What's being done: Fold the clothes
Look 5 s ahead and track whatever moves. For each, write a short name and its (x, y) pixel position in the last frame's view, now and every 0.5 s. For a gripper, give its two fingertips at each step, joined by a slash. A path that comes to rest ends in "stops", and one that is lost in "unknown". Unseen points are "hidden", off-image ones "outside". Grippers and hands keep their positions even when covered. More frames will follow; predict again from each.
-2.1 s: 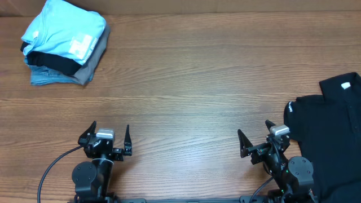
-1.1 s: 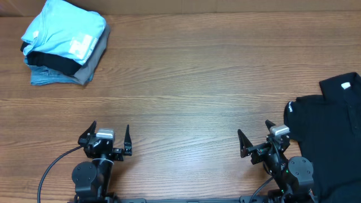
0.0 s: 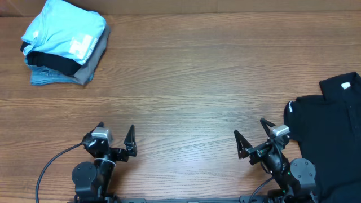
black polo shirt: (334, 140) (334, 140) (334, 140) (334, 140) (334, 140) (334, 140) (330, 135) (328, 133) (328, 133) (315, 131) (287, 128)
robot's left gripper: (103, 123)/(132, 126) (107, 120)/(135, 126) (100, 115)/(130, 112) (115, 105)/(140, 98) (116, 111)/(141, 103) (114, 115)/(139, 107) (113, 115)/(139, 108) (112, 110)/(138, 104) stops
robot's right gripper: (234, 132)/(259, 120) (239, 130)/(264, 119) (233, 95)/(260, 95) (262, 83)/(284, 100) (284, 93)/(306, 111) (289, 109)/(301, 119) (275, 96)/(277, 97) (191, 99)/(198, 100) (260, 77)/(277, 90) (269, 100)/(279, 109) (226, 90)/(227, 90)

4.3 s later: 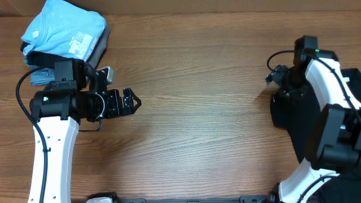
black polo shirt: (328, 133) (300, 130) (272, 126) (255, 124) (255, 124) (255, 124) (250, 124) (226, 123) (199, 120) stops
robot's left gripper: (114, 109)/(139, 103) (114, 109)/(139, 103) (107, 95)/(135, 90) (116, 90)/(146, 91) (153, 83)/(180, 91) (160, 100)/(180, 104) (167, 106)/(167, 106) (124, 109)/(124, 109) (109, 102)/(117, 100) (109, 91)/(122, 89) (126, 85)/(141, 86)
robot's right gripper: (267, 87)/(284, 101) (264, 97)/(264, 98) (165, 114)/(170, 114) (180, 93)/(200, 95) (243, 80)/(266, 92) (250, 83)/(273, 97) (251, 83)/(275, 97) (255, 82)/(280, 97) (247, 75)/(271, 87) (233, 91)/(251, 96) (232, 90)/(239, 91)

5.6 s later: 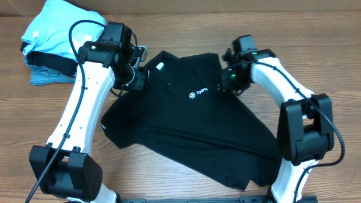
black polo shirt: (199, 120) (199, 120) (199, 120) (199, 119) (199, 118) (199, 118) (168, 111) (176, 107) (185, 103) (192, 100) (192, 100)
robot's left gripper: (133, 85)/(147, 87) (133, 86)/(147, 88) (133, 86)/(147, 88) (133, 84)/(148, 86) (140, 75)/(158, 80) (149, 86)/(154, 88) (109, 89)/(109, 89) (106, 80)/(115, 78) (98, 67)/(110, 66) (99, 73)/(112, 71) (98, 76)/(113, 74)
robot's right gripper: (214, 88)/(227, 87) (209, 92)/(220, 90) (218, 91)/(218, 91) (244, 57)/(256, 59) (255, 67)/(268, 72) (255, 74)/(269, 81) (254, 92)/(271, 101) (254, 122)/(270, 130) (270, 101)/(270, 101) (299, 67)/(320, 86) (268, 124)/(285, 138)

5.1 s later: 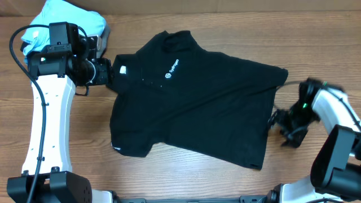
black polo shirt: (192, 100) (196, 99) (203, 98) (204, 98) (204, 98) (195, 107) (191, 111) stops
robot's left gripper: (98, 76)/(113, 74) (98, 77)/(114, 75) (98, 78)/(114, 77) (103, 100)/(118, 97) (124, 134)/(139, 131) (123, 150)/(123, 150) (102, 141)/(117, 134) (104, 133)/(120, 126) (109, 124)/(124, 118) (119, 119)/(139, 112) (115, 103)/(143, 107)
robot's right gripper: (265, 132)/(281, 145) (260, 156)/(260, 156) (291, 147)/(291, 147) (286, 137)/(298, 151) (283, 132)/(295, 146) (283, 131)/(295, 145) (275, 123)/(288, 137) (272, 147)/(273, 147) (280, 107)/(289, 118) (267, 108)/(276, 117) (271, 93)/(284, 104)

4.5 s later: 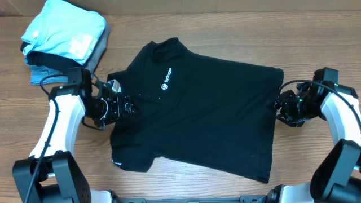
black polo shirt: (191, 111) (191, 111) (191, 111) (191, 111) (191, 111) (191, 111) (191, 111) (186, 110) (175, 107) stops
robot's left gripper: (119, 119)/(140, 112) (115, 103)/(143, 108) (117, 103)/(147, 112) (122, 96)/(150, 102) (132, 101)/(156, 104) (121, 91)/(147, 92) (143, 75)/(147, 76) (134, 80)/(134, 80) (117, 81)/(120, 80) (92, 57)/(107, 56) (77, 101)/(98, 96)
robot's right gripper: (267, 108)/(276, 117) (271, 93)/(284, 103) (267, 92)/(281, 103) (263, 113)/(277, 127) (261, 145)/(271, 159) (261, 139)/(271, 152) (254, 118)/(260, 125) (256, 116)/(262, 123) (264, 119)/(273, 128) (260, 129)/(269, 139) (260, 137)/(271, 151)

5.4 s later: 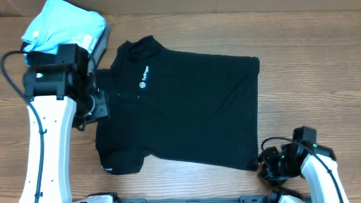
black polo shirt: (173, 106) (173, 106) (172, 105) (172, 105) (172, 105) (171, 106) (170, 108) (171, 95) stops
robot's left gripper: (87, 122)/(107, 118) (100, 140)/(116, 136) (117, 151)/(133, 144) (127, 172)/(141, 164) (125, 175)/(140, 166) (130, 170)/(134, 167) (123, 172)/(123, 172) (118, 131)/(119, 130) (122, 107)/(124, 107) (108, 109)/(126, 106) (118, 120)/(134, 119)
robot's right gripper: (250, 162)/(257, 175) (251, 170)/(251, 170) (256, 157)/(256, 158) (256, 155)/(256, 155) (256, 155)/(256, 155) (255, 154)/(256, 154) (258, 156)/(258, 156) (270, 130)/(270, 130) (264, 108)/(265, 109) (259, 105)/(266, 115) (254, 119)/(264, 129)

